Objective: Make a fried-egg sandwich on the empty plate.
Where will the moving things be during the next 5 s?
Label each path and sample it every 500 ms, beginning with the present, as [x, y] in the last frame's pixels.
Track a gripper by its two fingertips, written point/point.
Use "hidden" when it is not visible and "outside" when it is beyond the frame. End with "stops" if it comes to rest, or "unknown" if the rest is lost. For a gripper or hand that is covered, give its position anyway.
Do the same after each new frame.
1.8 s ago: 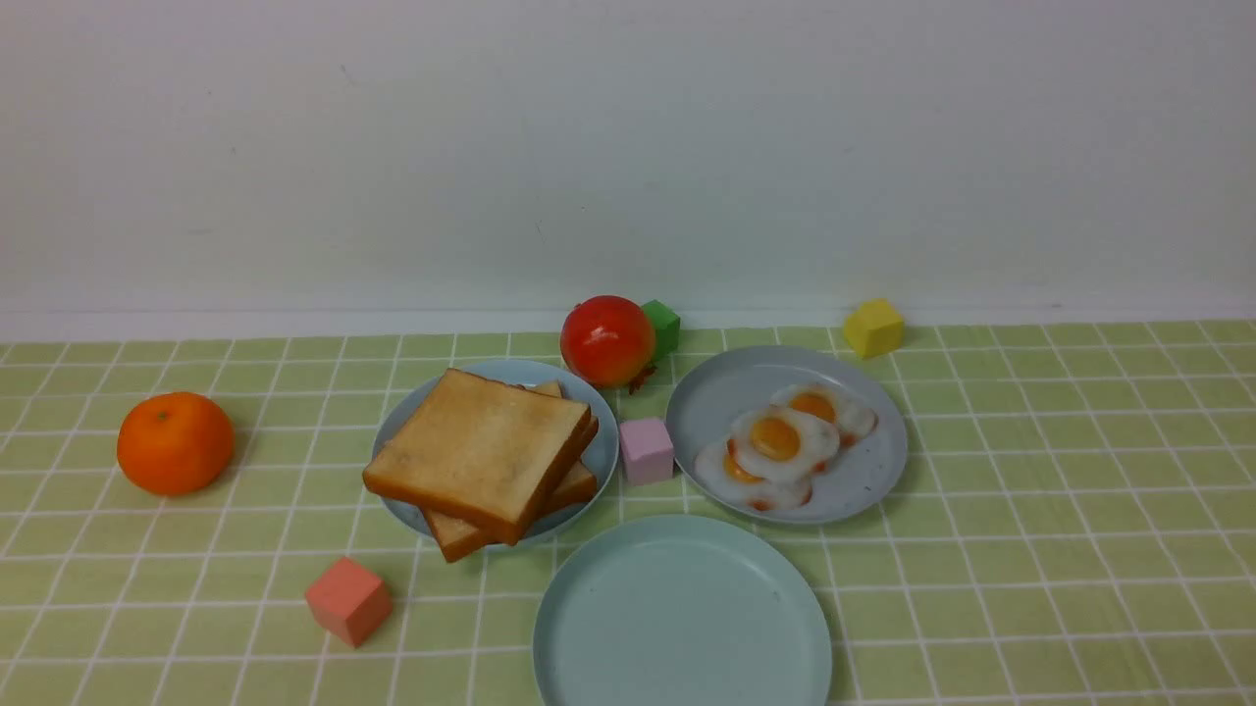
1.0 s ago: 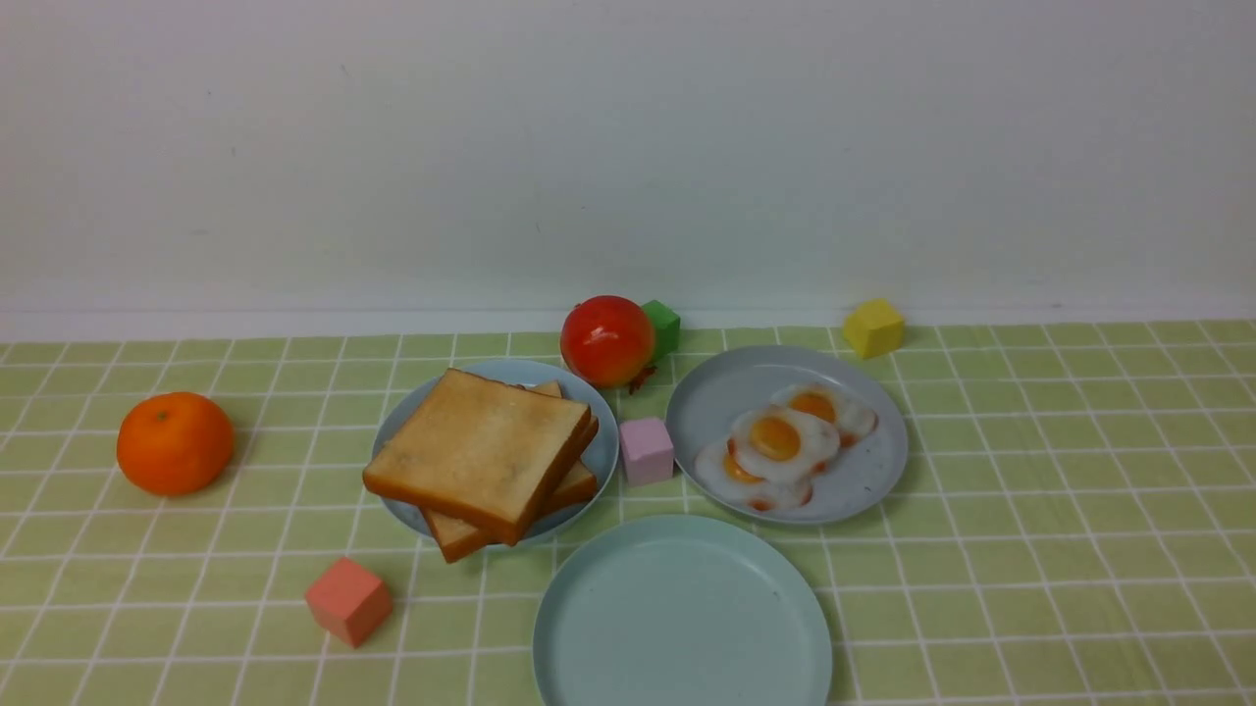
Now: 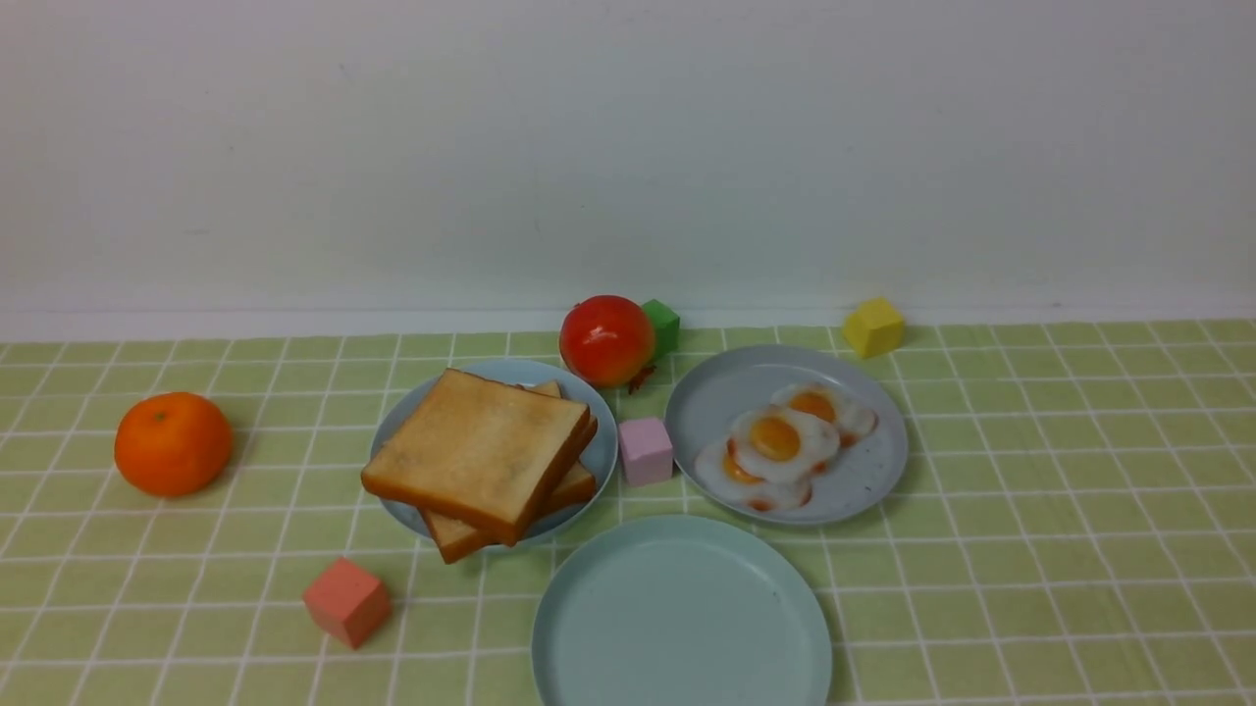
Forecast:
toast slice: [477, 447] [477, 447] [477, 447] [478, 447] [479, 447] [479, 426] [600, 520] [688, 614] [681, 643] stops
robot's left gripper: outside outside [186, 423]/[229, 398] [364, 400]/[396, 387] [405, 436]/[432, 432] [412, 415]/[415, 415] [563, 527]/[566, 526] [609, 628]/[617, 625] [575, 522]/[655, 515] [581, 445]/[587, 449] [566, 453]/[566, 453]
robot's right gripper: outside outside outside [1085, 441]/[1145, 421] [1087, 457]/[1138, 439] [1098, 489]/[1136, 474] [1102, 513]/[1140, 498] [1106, 531]/[1144, 515] [1009, 452]/[1061, 458] [849, 426]/[904, 465] [817, 404]/[863, 445]

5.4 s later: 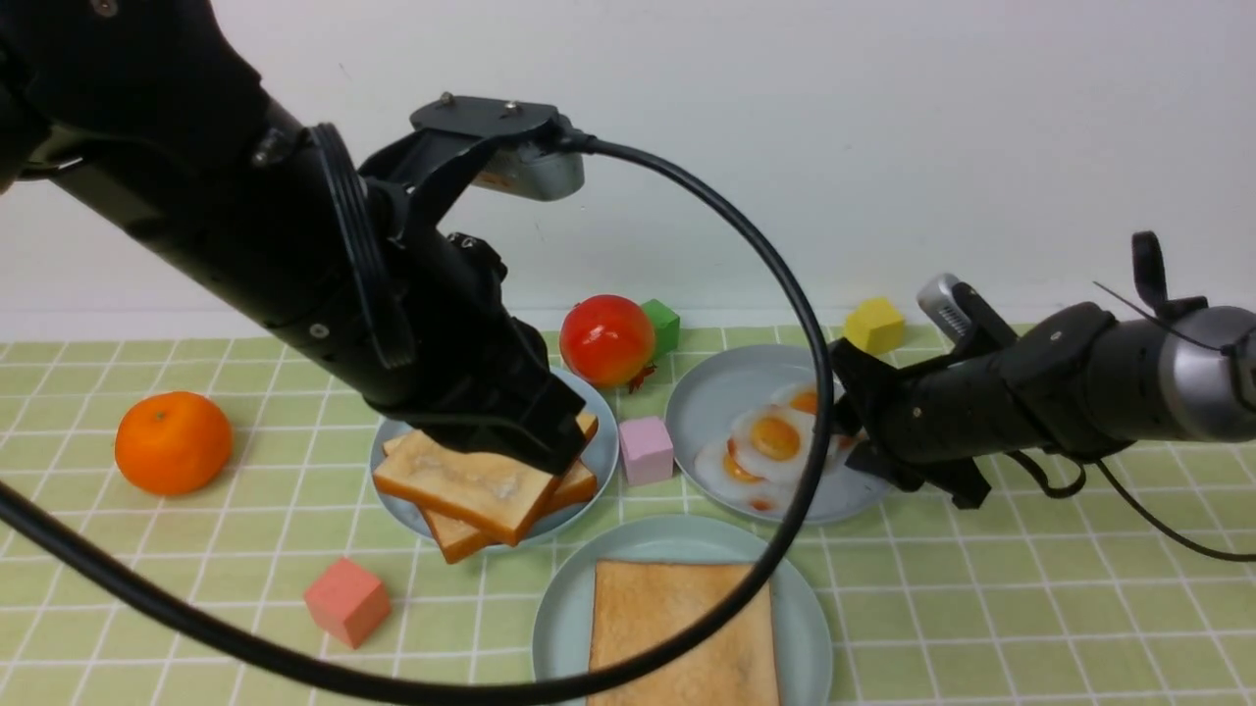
fried egg: [783, 441] [783, 414] [777, 422] [777, 422] [777, 422] [776, 415] [719, 479] [656, 560] [682, 624] stops
robot's left gripper: [565, 453]/[565, 453] [558, 452]/[558, 452] [533, 470]/[533, 470] [533, 472]/[533, 473] [531, 471]/[533, 473] [524, 470]/[528, 472] [509, 467]/[515, 469] [407, 483]/[414, 485] [403, 498]/[410, 499] [424, 439]/[432, 441] [399, 453]/[401, 453]
robot's right gripper: [820, 427]/[852, 459] [832, 447]/[832, 447] [819, 389]/[819, 389] [796, 412]/[829, 451] [801, 420]/[831, 470] [815, 450]/[820, 458] [804, 374]/[811, 380] [725, 552]/[734, 553] [743, 609]/[752, 612] [761, 507]/[814, 515] [950, 460]/[995, 395]

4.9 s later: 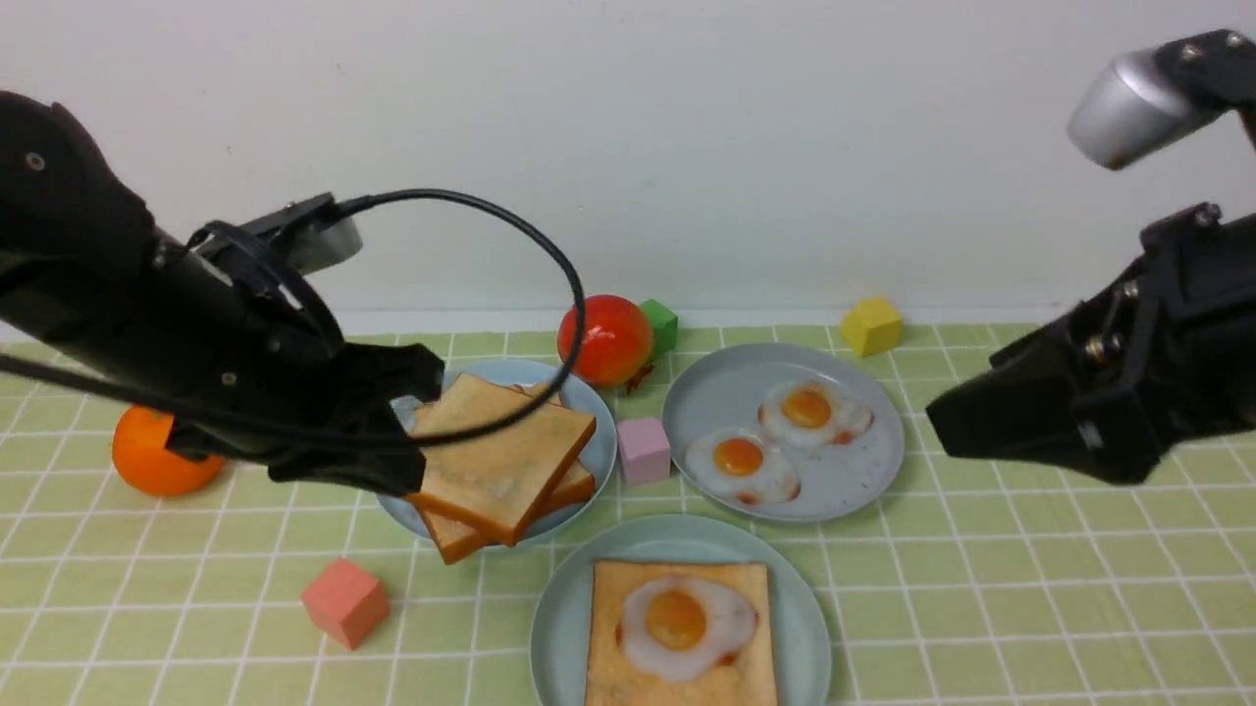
toast slice: [487, 457] [487, 457] [487, 457] [487, 453] [558, 474] [672, 552] [685, 629] stops
robot's left gripper: [413, 476]/[413, 476] [373, 398]/[419, 383] [402, 421]/[445, 410] [424, 441]/[449, 435] [447, 360]/[451, 358] [602, 578]/[607, 576] [592, 638]/[623, 622] [408, 501]/[493, 479] outside outside outside
robot's right gripper: [943, 425]/[997, 378] [942, 509]/[942, 509] [996, 539]/[996, 539] [997, 537]/[998, 535] [1004, 541]/[1006, 538] [1022, 529]/[1026, 524] [1030, 526]/[1037, 518] [1133, 568]/[1145, 558] [1236, 622]/[1248, 611] stops

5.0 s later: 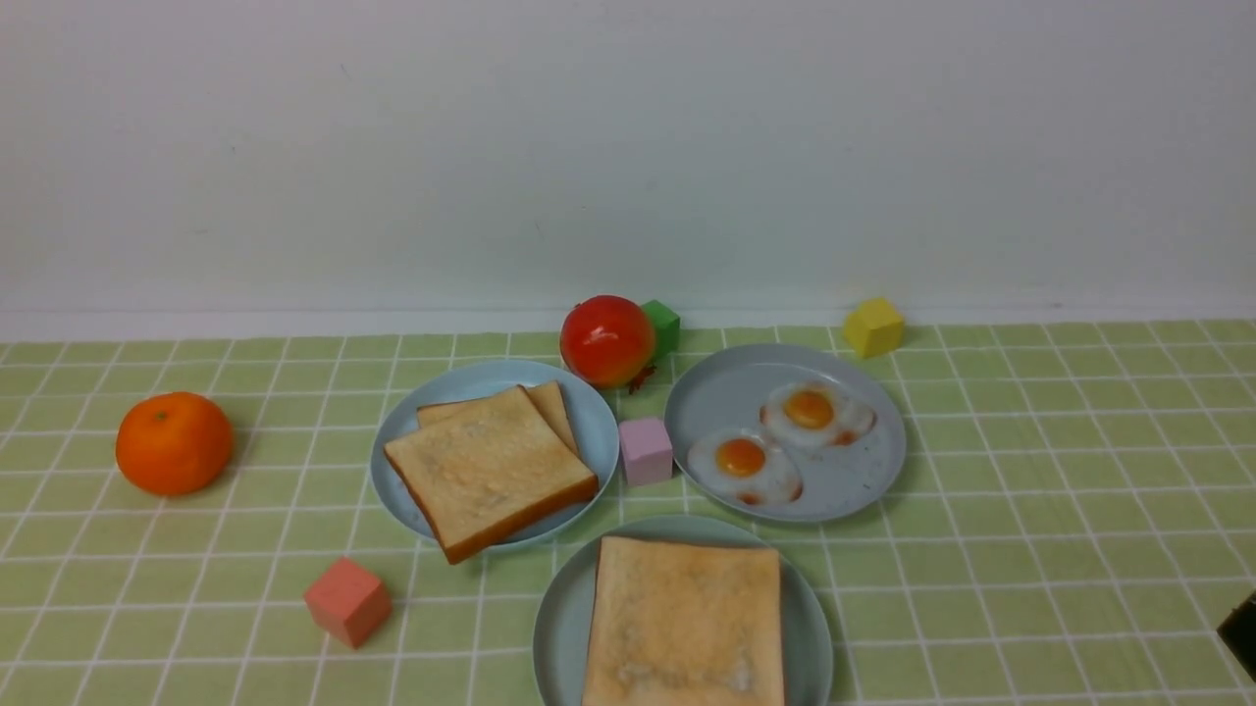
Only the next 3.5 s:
robot's right gripper: [1238, 623]/[1254, 608] [1237, 624]/outside [1230, 630]/[1252, 611] outside outside stops

